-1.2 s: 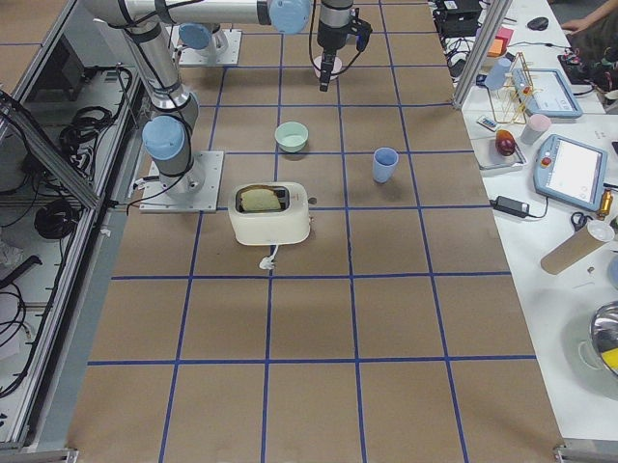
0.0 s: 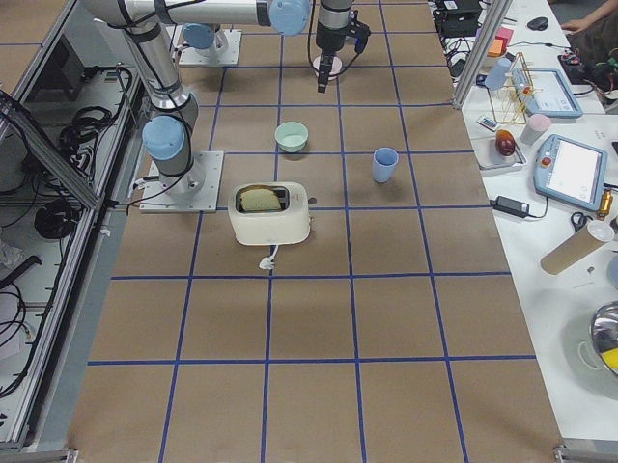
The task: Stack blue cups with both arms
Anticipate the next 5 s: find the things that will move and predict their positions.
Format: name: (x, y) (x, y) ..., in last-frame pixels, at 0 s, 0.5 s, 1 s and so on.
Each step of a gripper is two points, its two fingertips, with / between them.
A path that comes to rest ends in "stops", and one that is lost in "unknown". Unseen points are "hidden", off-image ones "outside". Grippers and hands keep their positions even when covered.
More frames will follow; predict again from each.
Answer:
blue cup: (384, 165) (384, 165) (384, 165) (384, 165) (384, 165) (384, 165) (383, 165) (379, 167) (375, 136) (360, 98) (325, 64)
blue cup: hidden hidden hidden (350, 20) (361, 33) (346, 54) (326, 77) (313, 93) stops
right gripper: (322, 93)/(322, 89) (326, 96)/(326, 92) (339, 110)/(339, 106) (367, 142)/(367, 137) (381, 167)/(381, 162) (382, 175)/(382, 169) (381, 178)/(381, 173) (380, 177)/(380, 174) (377, 143)/(377, 140) (361, 104)/(361, 101) (325, 69)/(326, 66)
left gripper: outside outside outside (352, 21)/(352, 17) (363, 33)/(363, 30) (350, 53)/(350, 50) (332, 75)/(331, 71) (325, 80)/(321, 71) outside outside outside

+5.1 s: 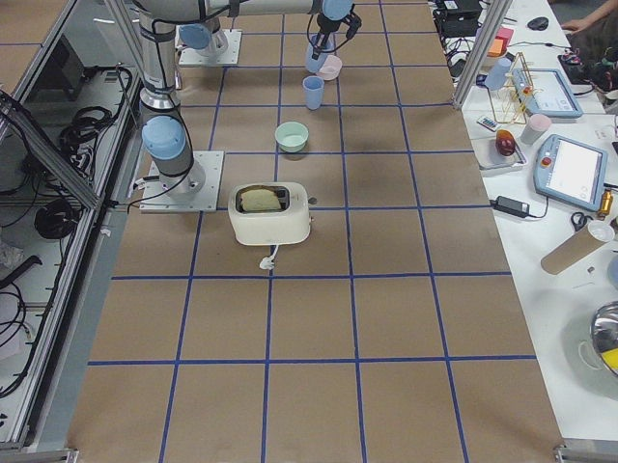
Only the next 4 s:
blue cup: (316, 55) (316, 61) (316, 67) (315, 72) (313, 76) (311, 81) stops
right gripper: (315, 59)/(316, 56) (315, 63)/(315, 60) (315, 67)/(315, 64) (315, 70)/(315, 67) (316, 74)/(315, 70) (317, 77)/(316, 73) (330, 72)/(329, 69) (345, 78)/(344, 74) (346, 87)/(346, 83)

